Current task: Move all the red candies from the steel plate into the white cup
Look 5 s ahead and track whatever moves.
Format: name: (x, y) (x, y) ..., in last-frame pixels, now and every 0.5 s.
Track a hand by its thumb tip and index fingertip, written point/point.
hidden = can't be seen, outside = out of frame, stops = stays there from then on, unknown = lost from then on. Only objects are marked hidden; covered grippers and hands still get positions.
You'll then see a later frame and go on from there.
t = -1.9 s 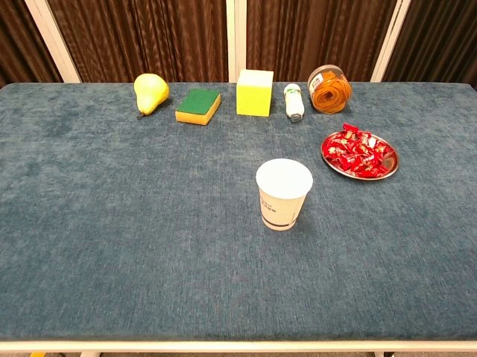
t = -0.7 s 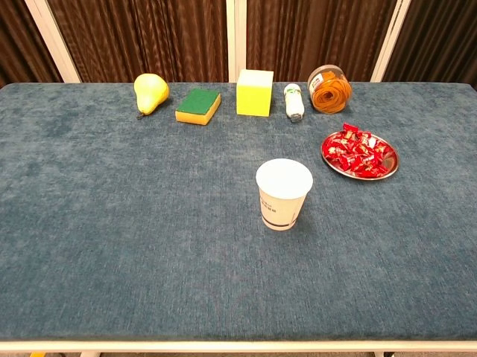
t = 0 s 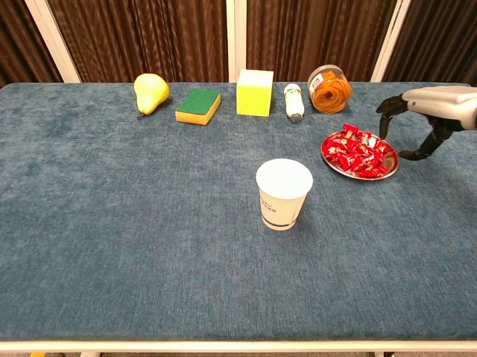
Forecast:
red wrapped candy: (371, 159) (371, 159) (367, 161) (365, 142) (333, 120) (296, 163) (293, 170) hidden hidden hidden hidden
five-fingered robot hand: (399, 154)/(382, 138) (383, 160)/(369, 148) (371, 167)/(363, 155) (373, 145)/(374, 137) (341, 124)/(346, 116) (304, 166)/(310, 158) (300, 172)/(304, 164) (312, 149)/(279, 107) (380, 126)/(347, 85) (387, 167)/(367, 148) (375, 175)/(357, 158)

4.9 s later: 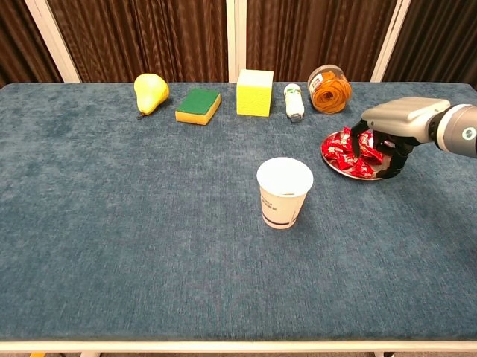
red wrapped candy: (361, 170) (361, 170) (350, 147) (305, 152) (278, 183) (274, 191) stops
red wrapped candy: (346, 161) (344, 160) (345, 160) (346, 160) (346, 160) (346, 160) (345, 160) (345, 159) (347, 154) (332, 133) (301, 145)
five-fingered robot hand: (376, 175)/(357, 156) (369, 176)/(357, 163) (358, 152)/(351, 140) (311, 157)/(305, 146) (295, 172)/(268, 149) (346, 152)/(319, 129) (358, 155)/(338, 138) (355, 165)/(343, 152) (351, 156)/(349, 147) (334, 136)/(339, 131) (306, 151)/(310, 145)

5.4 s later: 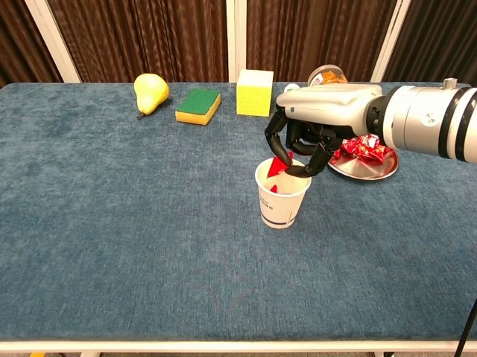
red wrapped candy: (330, 147) (330, 147) (330, 147) (330, 147) (330, 144) (330, 138) (299, 140) (282, 175) (282, 191) stops
five-fingered robot hand: (285, 170)/(289, 164) (294, 167)/(266, 143) (330, 141)/(312, 122) (341, 150)/(330, 135) (338, 149)/(331, 137) (336, 141)/(333, 133) (306, 145)/(301, 135) (290, 162)/(271, 146) (336, 146)/(315, 128) (361, 147)/(347, 132) (350, 158)/(337, 143)

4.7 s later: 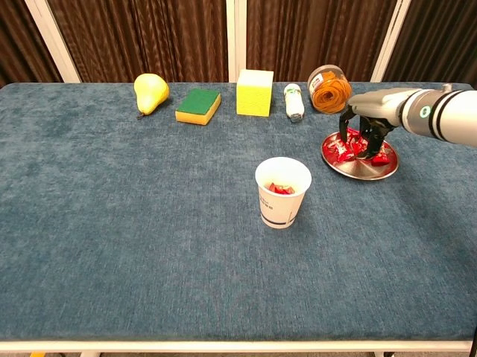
red wrapped candy: (343, 151) (337, 151) (336, 153) (335, 132) (289, 138) (286, 176) (285, 192) stops
red wrapped candy: (363, 151) (363, 151) (363, 151) (363, 151) (363, 151) (363, 151) (363, 151) (363, 151) (361, 150) (346, 139) (295, 133)
five-fingered robot hand: (356, 156)/(344, 142) (346, 158)/(335, 144) (340, 158)/(334, 147) (334, 138)/(329, 126) (294, 144)/(283, 131) (289, 159)/(270, 146) (339, 144)/(320, 128) (377, 143)/(363, 128) (369, 155)/(360, 140) (349, 143)/(340, 132) (302, 136)/(290, 126)

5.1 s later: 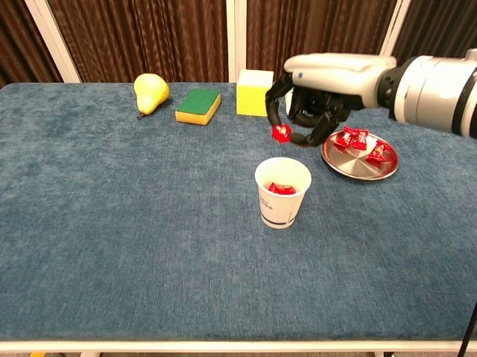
red wrapped candy: (281, 133) (274, 175) (282, 181) stops
red wrapped candy: (359, 139) (359, 139) (359, 139) (359, 139) (358, 139) (356, 142) (358, 145) (357, 146) (354, 142) (348, 132) (301, 126)
red wrapped candy: (344, 138) (344, 138) (344, 138) (344, 138) (343, 139) (338, 144) (336, 148) stops
five-fingered robot hand: (289, 137)/(277, 126) (283, 167)/(269, 161) (338, 116)/(317, 100) (388, 129)/(377, 116) (371, 143)/(362, 131) (365, 147)/(354, 133) (366, 146)/(356, 135) (363, 151)/(355, 139) (357, 147)/(351, 136) (348, 135)/(343, 126) (306, 132)/(291, 119)

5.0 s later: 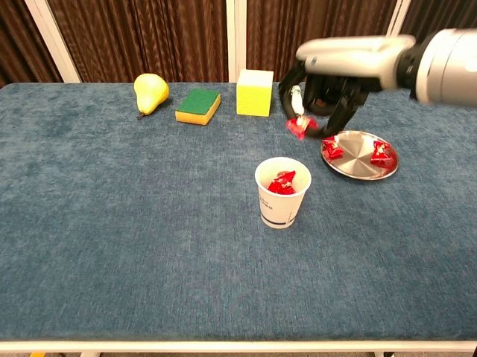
red wrapped candy: (301, 126) (282, 168) (277, 180) (276, 182) stops
red wrapped candy: (332, 147) (332, 147) (332, 147) (332, 147) (332, 147) (330, 150) (331, 151) (315, 134) (280, 149) (277, 159) (273, 166)
five-fingered robot hand: (306, 132)/(291, 119) (283, 174)/(271, 166) (317, 135)/(297, 124) (368, 135)/(354, 124) (356, 145)/(346, 136) (333, 150)/(325, 141) (332, 155)/(326, 145) (316, 140)/(309, 128) (284, 155)/(274, 143) (283, 165)/(272, 154) (286, 164)/(267, 152)

